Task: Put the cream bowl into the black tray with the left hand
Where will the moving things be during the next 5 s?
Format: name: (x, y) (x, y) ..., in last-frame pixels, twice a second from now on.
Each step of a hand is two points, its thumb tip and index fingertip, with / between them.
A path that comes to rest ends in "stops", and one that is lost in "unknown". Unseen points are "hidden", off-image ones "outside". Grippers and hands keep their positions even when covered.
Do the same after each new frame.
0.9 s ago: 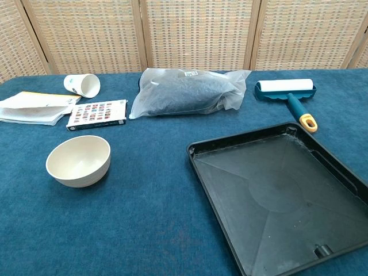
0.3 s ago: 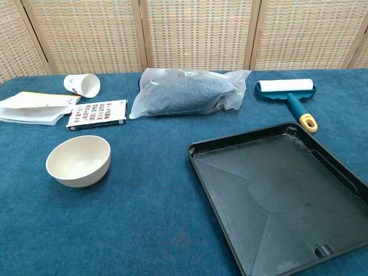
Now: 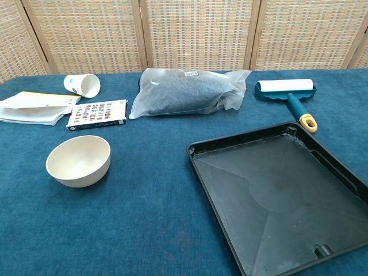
cream bowl: (78, 161) (78, 161) (78, 161) (78, 161) (78, 161) (80, 160) (79, 159) (87, 141) (118, 114) (201, 115) (259, 156)
silver robot hand: outside outside (4, 173)/(26, 136) (26, 181)/(44, 154) (45, 186)/(60, 165) (56, 179)/(63, 170) (56, 179)/(59, 174) (64, 160)/(66, 155) (95, 131)/(97, 125) (173, 129)/(175, 123) (227, 164)/(231, 160)

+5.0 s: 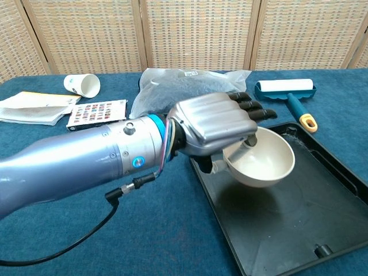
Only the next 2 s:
cream bowl: (259, 156) (255, 169) stops
silver robot hand: (227, 164)/(231, 160) (228, 174)/(232, 170) (211, 181)/(263, 143) (175, 136)/(227, 67) (22, 136)/(57, 51)

